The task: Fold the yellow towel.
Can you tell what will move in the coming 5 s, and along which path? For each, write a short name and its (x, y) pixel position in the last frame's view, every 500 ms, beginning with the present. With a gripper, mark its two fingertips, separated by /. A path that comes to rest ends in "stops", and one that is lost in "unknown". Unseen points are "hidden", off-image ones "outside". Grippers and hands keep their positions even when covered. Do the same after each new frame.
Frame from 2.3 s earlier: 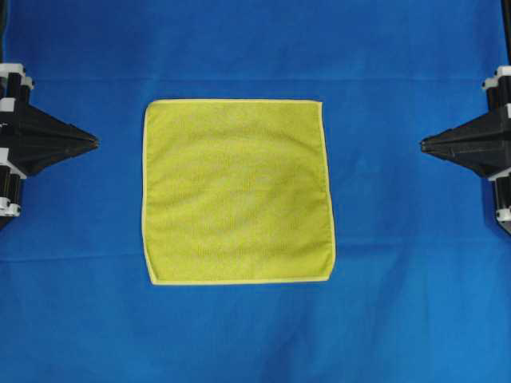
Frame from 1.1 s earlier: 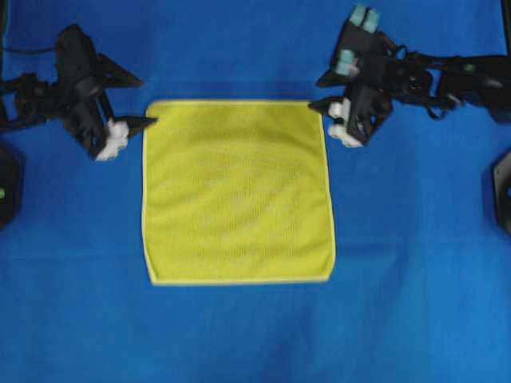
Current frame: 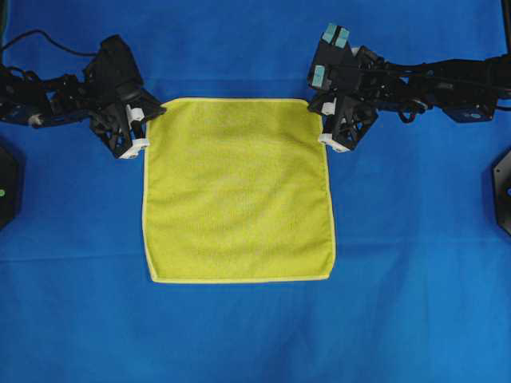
yellow towel: (238, 191) (238, 186) (238, 207) (239, 227) (238, 235) (238, 235) (238, 236) (238, 238) (238, 232) (240, 229) (243, 211)
robot's left gripper: (157, 107)/(160, 113) (160, 92)/(162, 98) (160, 141)/(161, 147) (156, 235)/(155, 242) (160, 272)/(159, 279) (164, 257)/(159, 282) (166, 215)/(160, 264) (166, 189)/(164, 234) (162, 187)/(162, 213) (163, 196)/(163, 202) (158, 191)/(157, 198)
robot's right gripper: (308, 111)/(313, 98) (314, 102)/(320, 88) (306, 133)/(310, 118) (323, 234)/(324, 218) (328, 271)/(328, 255) (320, 286)/(319, 246) (314, 259)/(316, 211) (313, 216)/(323, 175) (318, 202)/(325, 174) (322, 191)/(325, 176) (337, 182)/(340, 165)

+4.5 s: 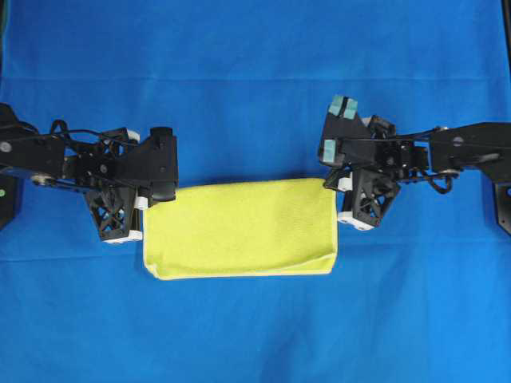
yellow towel: (240, 229) (243, 211) (258, 193) (286, 170) (297, 155) (333, 154) (355, 160) (333, 163) (306, 164) (294, 166) (288, 168)
robot's left gripper: (163, 196)/(163, 202) (158, 191)/(157, 198) (165, 202)/(165, 210) (242, 240)/(240, 248) (307, 252)/(305, 261) (341, 256)/(339, 264) (388, 260)/(386, 268) (309, 253)/(307, 260) (278, 251)/(276, 259) (277, 234)/(265, 283) (236, 215)/(223, 267)
robot's right gripper: (322, 190)/(326, 176) (337, 182)/(340, 166) (336, 170)/(340, 153) (337, 75)/(345, 60) (300, 40)/(308, 24) (325, 42)/(333, 26) (381, 50)/(390, 35) (312, 63)/(319, 49) (291, 68)/(297, 53) (283, 84)/(301, 42) (303, 71)/(323, 27)

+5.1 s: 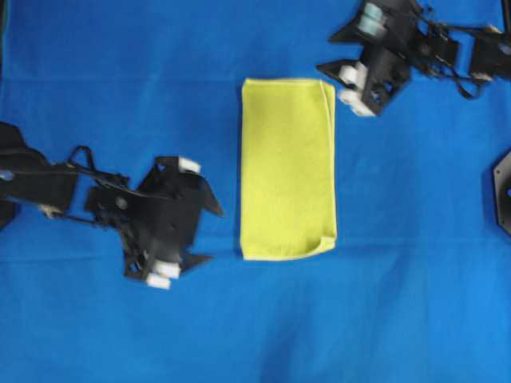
yellow towel: (287, 168) (287, 168) (287, 168) (287, 168) (287, 168) (287, 167) (287, 166) (287, 148) (287, 155) (285, 186) (284, 192)
robot's left gripper: (228, 210)/(215, 263) (186, 155)/(179, 212) (166, 142)/(162, 198) (206, 103)/(211, 156) (245, 61)/(259, 103) (252, 70)/(260, 91) (255, 80)/(257, 86) (256, 57)/(258, 63) (254, 86)/(256, 93) (246, 171)/(246, 179) (248, 218)/(246, 225)
robot's right gripper: (314, 74)/(334, 29) (372, 115)/(388, 70) (382, 130)/(396, 86) (351, 96)/(372, 56) (313, 96)/(335, 61) (323, 102)/(337, 79) (327, 99)/(336, 87) (330, 81)/(339, 68) (330, 97)/(338, 82) (328, 170)/(333, 154) (322, 211)/(326, 195)

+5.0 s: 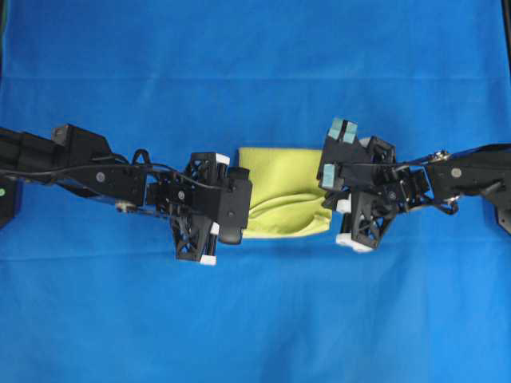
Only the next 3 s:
robot's left gripper: (248, 218)/(247, 225) (255, 223)/(254, 232) (252, 210)/(246, 242) (226, 208)/(219, 241) (164, 188)/(156, 225) (88, 163)/(80, 201) (78, 152)/(73, 189)
robot's right gripper: (322, 211)/(326, 195) (317, 221)/(320, 204) (319, 238)/(325, 198) (344, 229)/(350, 186) (396, 211)/(398, 165) (438, 183)/(439, 136) (441, 172)/(445, 128)

